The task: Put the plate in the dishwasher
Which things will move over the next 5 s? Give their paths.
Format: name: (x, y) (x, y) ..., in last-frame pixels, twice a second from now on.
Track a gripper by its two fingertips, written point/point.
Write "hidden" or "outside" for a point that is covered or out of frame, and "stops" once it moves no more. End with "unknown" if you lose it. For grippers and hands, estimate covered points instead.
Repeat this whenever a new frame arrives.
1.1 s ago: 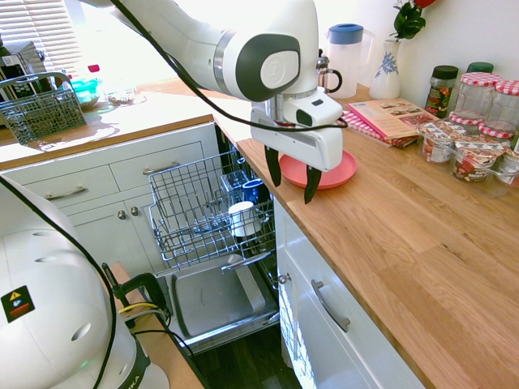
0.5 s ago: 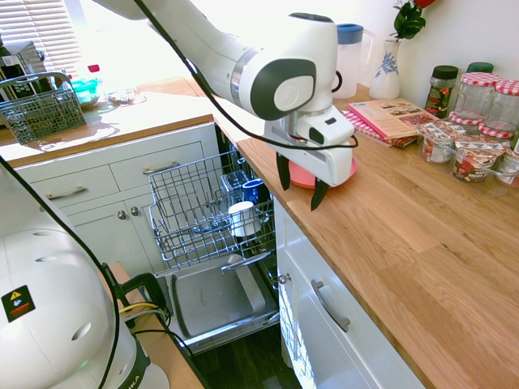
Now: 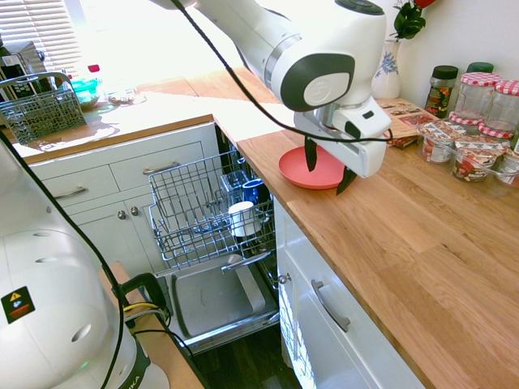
red plate: (318, 167) (318, 167) (317, 167) (315, 165) (310, 162) (294, 144) (216, 147) (167, 154) (176, 163) (193, 181) (193, 191)
robot gripper with black fingers: (311, 171)/(337, 194) (321, 165)/(345, 188) (324, 167)/(344, 188) (330, 171)/(340, 184) (332, 172)/(336, 180) (319, 144)/(322, 152) (233, 135)/(237, 139) (173, 134)/(178, 134) (173, 140)/(178, 138) (186, 159)/(192, 156) (187, 170)/(193, 168)

